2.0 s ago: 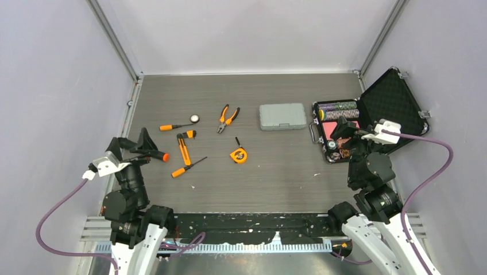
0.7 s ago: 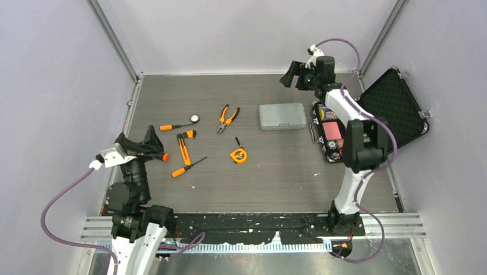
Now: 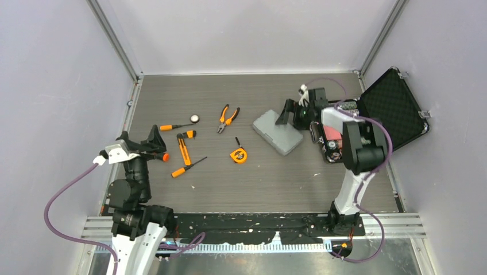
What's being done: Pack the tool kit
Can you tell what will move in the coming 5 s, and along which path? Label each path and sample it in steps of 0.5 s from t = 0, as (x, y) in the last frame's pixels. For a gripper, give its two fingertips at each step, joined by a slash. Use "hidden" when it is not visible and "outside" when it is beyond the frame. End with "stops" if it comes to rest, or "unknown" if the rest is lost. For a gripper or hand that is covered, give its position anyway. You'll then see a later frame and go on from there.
grey plastic tool case: (278, 132) (271, 142) (271, 142) (270, 142) (269, 142) (269, 142) (268, 142) stops
robot's left gripper: (127, 130)/(155, 123) (159, 120)/(182, 117) (220, 131)/(238, 126) (247, 139)/(257, 136) (253, 141)/(258, 139) (253, 139)/(256, 138) (250, 144)/(256, 140) (249, 143)/(252, 141) (247, 144)/(253, 141) (248, 141)/(250, 140) (229, 150)/(231, 149)
robot's right gripper: (276, 123)/(291, 127) (275, 140)/(292, 142) (271, 131)/(288, 135) (270, 138)/(285, 142) (269, 139)/(282, 143) (270, 139)/(281, 143) (269, 138)/(281, 142) (269, 138)/(280, 141) (269, 137)/(280, 140) (268, 135)/(279, 137) (269, 133)/(279, 136)

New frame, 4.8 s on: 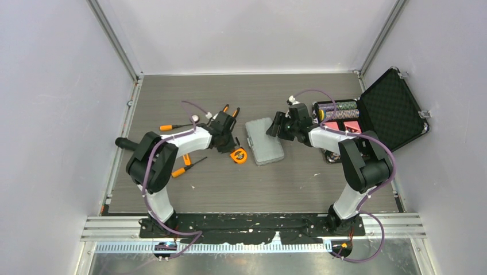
grey plastic tool case: (265, 141) (265, 141) (265, 141) (265, 141) (264, 141) (275, 141) (287, 145) (288, 152) stops
robot's left gripper: (233, 149)/(234, 149) (234, 143)/(243, 139) (244, 143)/(250, 140) (249, 142)/(250, 141) (249, 141)/(249, 141) (263, 130)/(263, 130) (272, 130)/(273, 130) (259, 147)/(259, 147) (243, 155)/(253, 151) (226, 143)/(245, 138) (168, 119)/(191, 112)
robot's right gripper: (269, 134)/(279, 136) (269, 133)/(279, 136) (269, 133)/(278, 136) (269, 133)/(278, 136) (270, 139)/(285, 141) (279, 132)/(297, 133) (280, 139)/(298, 140) (283, 152)/(300, 154) (284, 155)/(300, 158) (285, 160)/(299, 160) (283, 162)/(296, 160)

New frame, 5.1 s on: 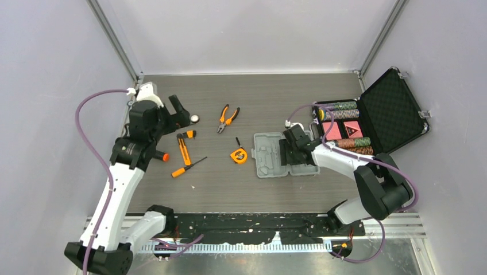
grey plastic tool case: (286, 154) (273, 156) (269, 157) (276, 157) stops
orange-handled pliers: (228, 118) (228, 118) (228, 118) (228, 118) (228, 118) (227, 118) (227, 118) (226, 121) (222, 130) (220, 136) (219, 127)
orange tape measure: (239, 155) (231, 156) (226, 157) stops
robot's left gripper: (165, 120)/(188, 113) (155, 127)/(180, 120) (153, 127)/(178, 121) (165, 128)/(189, 123) (197, 116)/(217, 117) (212, 123)/(224, 125) (218, 130)/(226, 130) (219, 137)/(221, 138) (210, 148)/(220, 149) (215, 146)/(219, 147) (213, 136)/(215, 137)
robot's right gripper: (283, 162)/(296, 161) (272, 167)/(283, 164) (264, 164)/(275, 162) (274, 164)/(285, 163) (264, 151)/(282, 147) (269, 156)/(288, 150) stops

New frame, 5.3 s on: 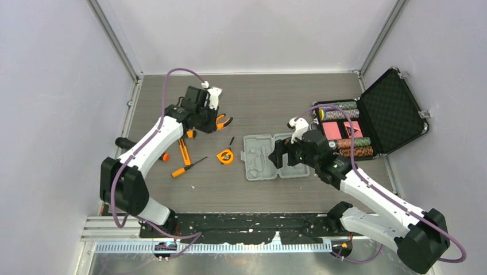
orange-handled pliers: (218, 123) (217, 138) (217, 156) (214, 160) (212, 160) (214, 159) (215, 159) (225, 157) stops
robot's left gripper: (212, 127)/(214, 128) (216, 146)/(218, 147) (215, 152)/(217, 152) (206, 150)/(219, 149) (208, 154)/(221, 152) (211, 152)/(223, 150) (213, 150)/(224, 150) (222, 149)/(232, 153) (225, 149)/(235, 154) stops
robot's right gripper: (270, 156)/(287, 149) (261, 159)/(276, 150) (254, 162)/(267, 153) (253, 163)/(266, 154) (253, 163)/(266, 154) (253, 163)/(266, 155) (252, 163)/(265, 155) (244, 148)/(258, 146) (234, 140)/(246, 143) (226, 143)/(237, 147) (228, 144)/(230, 145)

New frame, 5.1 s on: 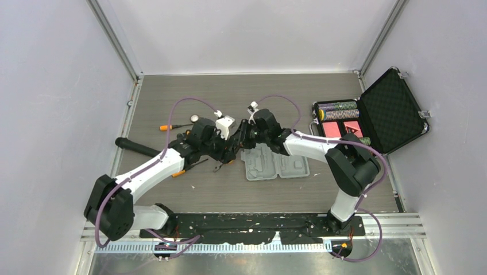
orange-handled pliers: (228, 157) (252, 132) (256, 128) (259, 126) (251, 131) (243, 137) (239, 143) (240, 145) (240, 144) (240, 148) (259, 145)
robot's left gripper: (226, 150)/(235, 156) (216, 135)/(232, 135) (226, 127)/(236, 124) (235, 124)/(241, 122) (240, 118)/(240, 118) (228, 125)/(229, 125) (228, 132)/(229, 132) (229, 135)/(229, 135) (230, 133)/(230, 133) (223, 131)/(233, 129) (198, 119)/(216, 115)
robot's right gripper: (228, 143)/(231, 144) (257, 121)/(259, 123) (266, 113)/(266, 115) (268, 113)/(267, 114) (268, 113)/(267, 114) (264, 124)/(272, 123) (239, 158)/(249, 136) (232, 156)/(243, 136) (232, 154)/(242, 137) (236, 159)/(244, 146) (248, 158)/(259, 148)

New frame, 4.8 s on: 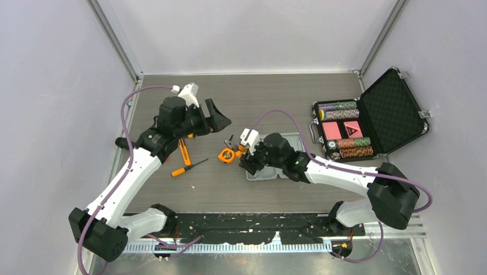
orange-handled pliers: (240, 150) (281, 142) (297, 154) (298, 157) stops
robot's left gripper: (213, 124)/(230, 120) (173, 119)/(195, 115) (157, 130)/(182, 127) (152, 129)/(178, 127) (152, 129)/(178, 127) (155, 130)/(180, 128) (179, 135)/(203, 136) (205, 146)/(226, 148) (226, 156)/(244, 157) (240, 162)/(254, 160) (245, 162)/(247, 162)
robot's right gripper: (240, 164)/(247, 151) (276, 149)/(290, 145) (290, 160)/(304, 159) (289, 164)/(303, 164) (292, 163)/(306, 163) (291, 163)/(305, 162) (292, 161)/(306, 160) (291, 158)/(307, 157) (301, 152)/(309, 152) (305, 157)/(308, 157) (303, 156)/(305, 156)

